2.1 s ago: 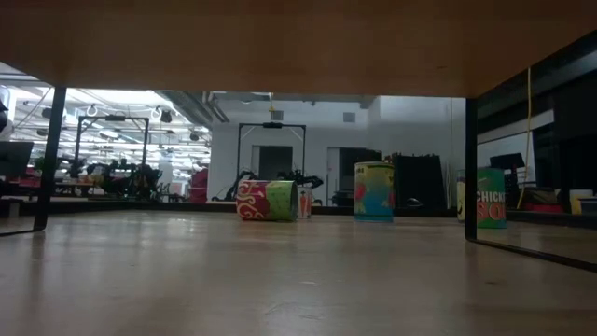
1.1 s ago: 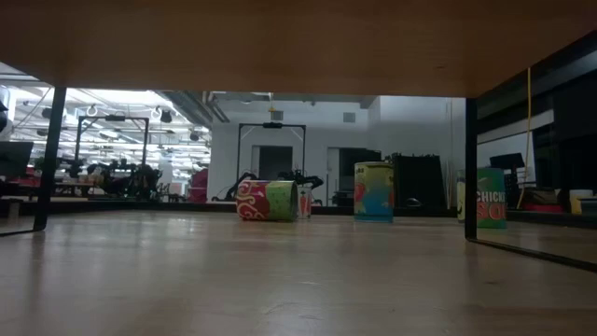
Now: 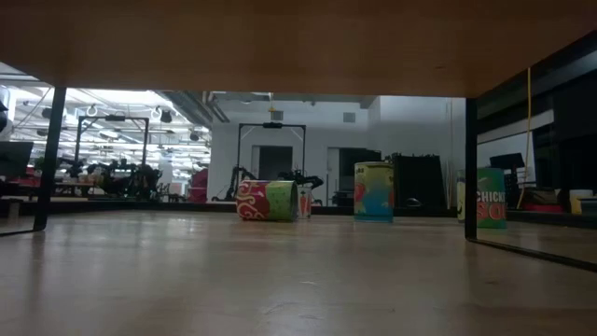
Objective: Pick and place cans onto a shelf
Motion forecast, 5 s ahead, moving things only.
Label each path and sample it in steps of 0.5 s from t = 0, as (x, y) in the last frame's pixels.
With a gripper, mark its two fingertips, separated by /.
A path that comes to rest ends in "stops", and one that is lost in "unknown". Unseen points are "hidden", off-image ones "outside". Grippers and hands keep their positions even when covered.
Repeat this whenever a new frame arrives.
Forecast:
white and orange can: (298, 202) (298, 202) (298, 202) (298, 202) (298, 202) (298, 202) (300, 201) (301, 200) (301, 184) (300, 112) hidden
right gripper: outside outside (293, 125)/(300, 132) (292, 152)/(298, 159) (303, 170)/(311, 175) (302, 185)/(310, 189) (301, 183)/(307, 188) (299, 181)/(305, 186) (297, 165)/(303, 170) (295, 91)/(301, 96) outside

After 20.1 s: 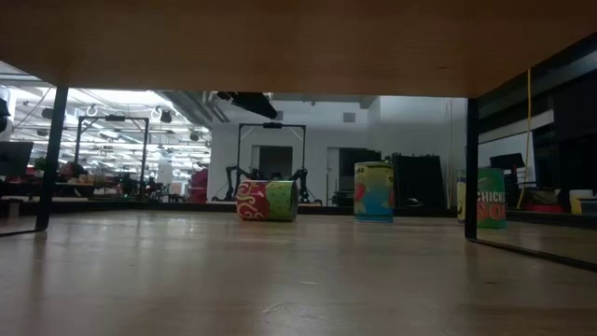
right gripper: outside outside outside outside outside outside outside (459, 137)/(472, 137) (464, 160)/(473, 161) (464, 168)/(473, 169) (462, 172)/(472, 173)

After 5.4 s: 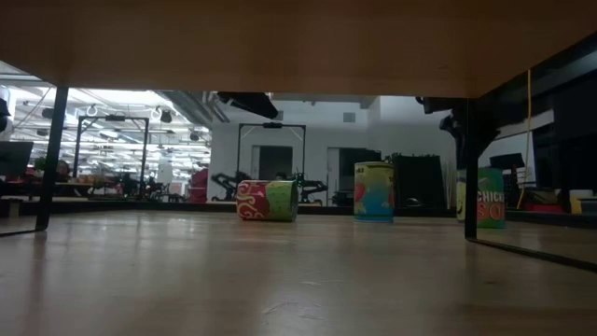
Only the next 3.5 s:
green chicken soup can: (480, 198) (479, 198) (477, 198) (458, 178) hidden hidden hidden hidden
right gripper: (461, 175)/(471, 176) (462, 176)/(470, 177) (463, 177)/(469, 177) (453, 154)/(459, 155) outside outside outside outside

